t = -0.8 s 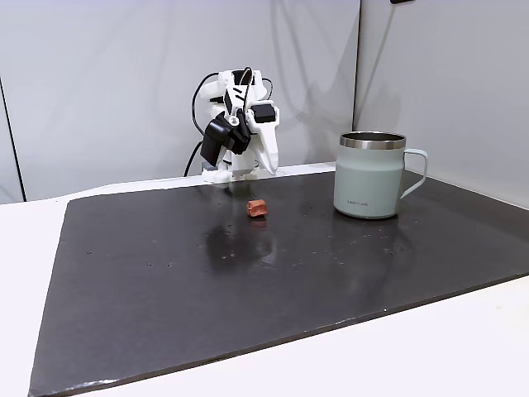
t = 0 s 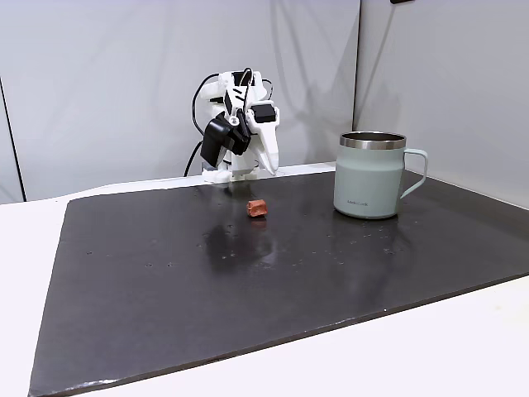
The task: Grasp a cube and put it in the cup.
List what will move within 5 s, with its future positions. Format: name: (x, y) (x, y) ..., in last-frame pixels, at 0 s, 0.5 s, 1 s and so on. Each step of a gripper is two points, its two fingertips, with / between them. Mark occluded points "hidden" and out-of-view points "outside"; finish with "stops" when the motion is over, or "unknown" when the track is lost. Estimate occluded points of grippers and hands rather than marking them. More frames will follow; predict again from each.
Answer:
small red cube: (257, 208) (257, 208) (257, 208) (257, 208) (257, 208) (257, 208) (257, 208) (255, 207) (256, 186) (263, 138) (299, 124)
white robot gripper: (272, 173)/(274, 175) (266, 157)/(268, 155) (258, 146)/(261, 141) (252, 175)/(255, 174) (250, 187)/(256, 191) (253, 198)/(261, 204) (254, 208)/(265, 216) (253, 210)/(262, 218) (257, 190)/(262, 194) (265, 142)/(270, 145) (299, 127)/(309, 129)

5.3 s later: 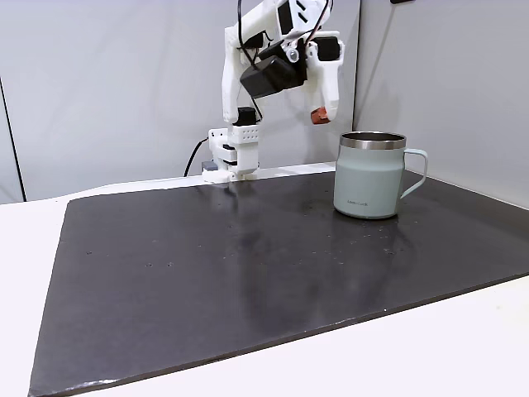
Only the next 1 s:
small red cube: (321, 116) (363, 118) (373, 122)
white robot gripper: (319, 118)/(331, 120) (358, 121)/(375, 122) (364, 121)/(387, 121)

